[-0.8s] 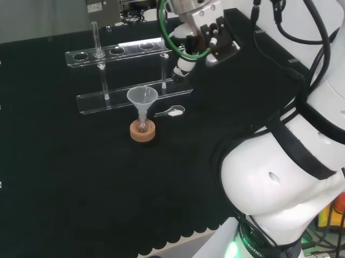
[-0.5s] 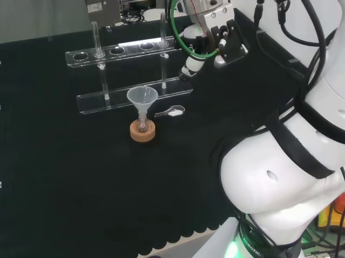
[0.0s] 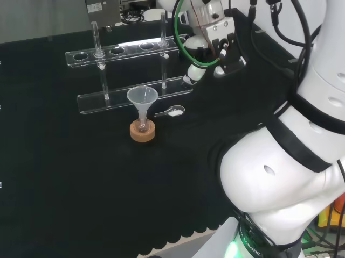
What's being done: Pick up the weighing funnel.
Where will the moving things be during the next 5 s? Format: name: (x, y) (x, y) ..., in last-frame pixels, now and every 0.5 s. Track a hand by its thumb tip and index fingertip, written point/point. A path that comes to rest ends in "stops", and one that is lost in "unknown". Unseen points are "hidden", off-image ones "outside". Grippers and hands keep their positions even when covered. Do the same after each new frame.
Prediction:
white five-fingered robot hand: (184, 86)/(184, 60) (185, 100)/(185, 77) (184, 109)/(183, 88) (181, 112)/(181, 92) (179, 114)/(180, 95) (179, 117)/(180, 98) (176, 118)/(177, 100) (175, 119)/(176, 101) (173, 120)/(175, 102) stops

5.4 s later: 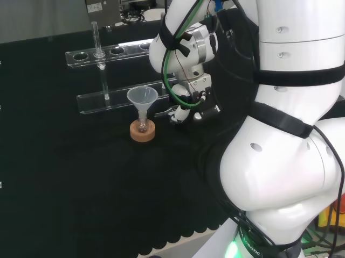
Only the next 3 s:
glass weighing funnel with white powder: (170, 111) (170, 111) (170, 111) (170, 111) (175, 106) (181, 97) (188, 89)
white five-fingered robot hand: (172, 122)/(174, 104) (172, 122)/(174, 105) (172, 121)/(174, 106) (172, 120)/(175, 108) (177, 114)/(180, 102) (184, 105)/(187, 93) (192, 97)/(194, 85)

